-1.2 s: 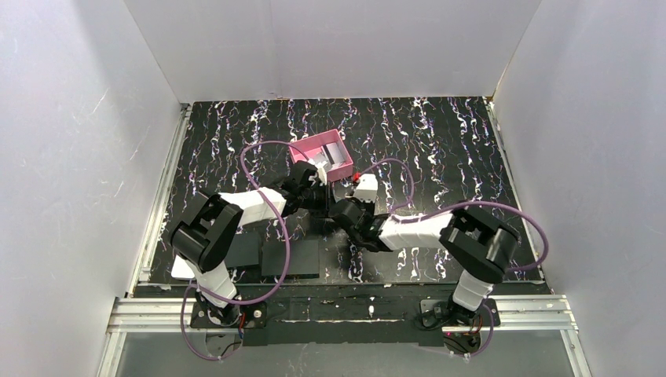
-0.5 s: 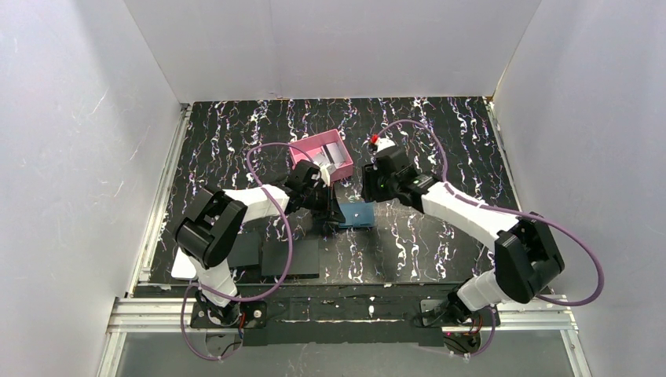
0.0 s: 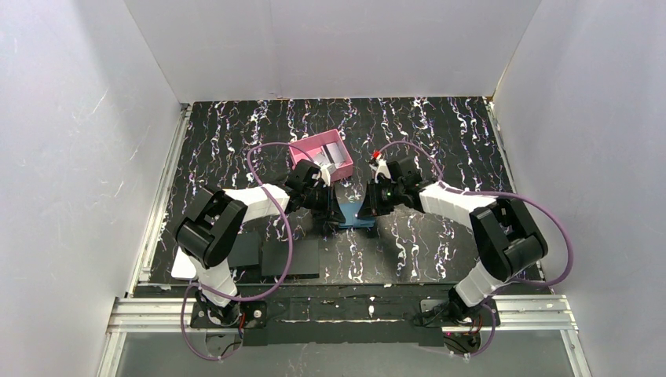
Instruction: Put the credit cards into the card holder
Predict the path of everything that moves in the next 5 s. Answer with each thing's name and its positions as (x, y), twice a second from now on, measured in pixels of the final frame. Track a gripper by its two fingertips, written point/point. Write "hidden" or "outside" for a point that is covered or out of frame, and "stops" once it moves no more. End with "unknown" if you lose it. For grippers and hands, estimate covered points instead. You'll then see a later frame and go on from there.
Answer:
blue card holder: (356, 216) (356, 216) (357, 216) (365, 214) (374, 210) (378, 208) (377, 208) (372, 205) stops
robot's right gripper: (358, 215)/(359, 215) (352, 215)/(352, 215) (353, 217)/(353, 217) (363, 214)/(363, 214) (366, 200)/(373, 203) (383, 206)/(402, 206) (382, 207)/(398, 207) (371, 216)/(383, 219) (377, 200)/(388, 204) (377, 205)/(385, 211) (382, 202)/(382, 202)

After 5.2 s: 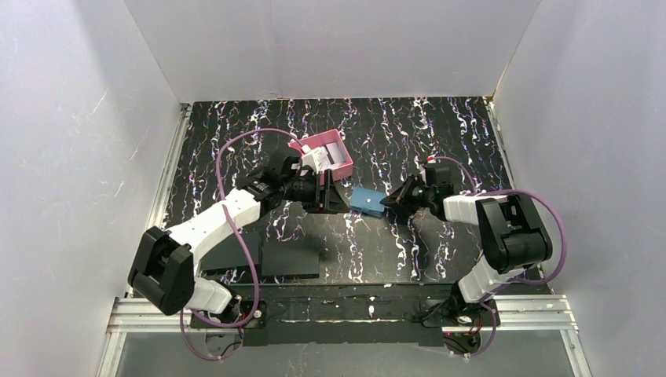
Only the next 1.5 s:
blue card holder: (368, 202) (453, 178) (465, 182) (466, 182)
robot's left gripper: (338, 211)/(349, 210) (333, 211)/(344, 210) (326, 210)/(338, 210) (304, 148)/(322, 156)
robot's right gripper: (384, 201)/(384, 201) (468, 186)/(468, 186) (475, 185)/(488, 200) (426, 131)/(452, 138)

